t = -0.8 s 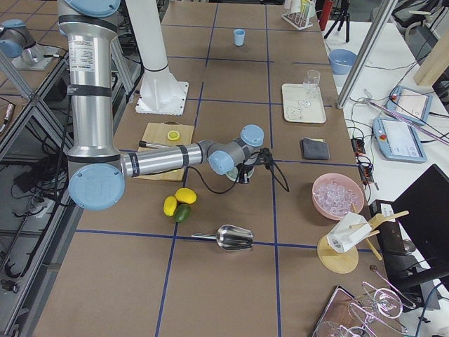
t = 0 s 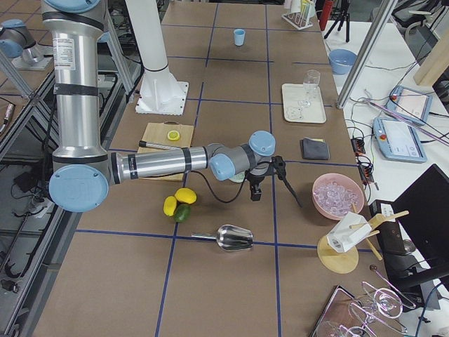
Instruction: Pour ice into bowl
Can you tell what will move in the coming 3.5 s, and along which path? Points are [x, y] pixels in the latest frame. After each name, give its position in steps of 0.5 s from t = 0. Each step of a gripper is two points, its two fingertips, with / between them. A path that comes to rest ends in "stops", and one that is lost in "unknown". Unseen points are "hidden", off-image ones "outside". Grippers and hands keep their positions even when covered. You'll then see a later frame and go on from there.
robot's left gripper: outside/[261, 4] [252, 0]/[249, 5] [242, 1]/[240, 6] [246, 2]/[243, 6] [248, 3]/[245, 8] [247, 0]/[245, 6] outside/[248, 3] outside/[249, 3]
robot's right gripper: [248, 176]/[252, 196] [258, 188]/[260, 211] [257, 192]/[259, 216] [256, 194]/[258, 217] [254, 196]/[256, 220] stops

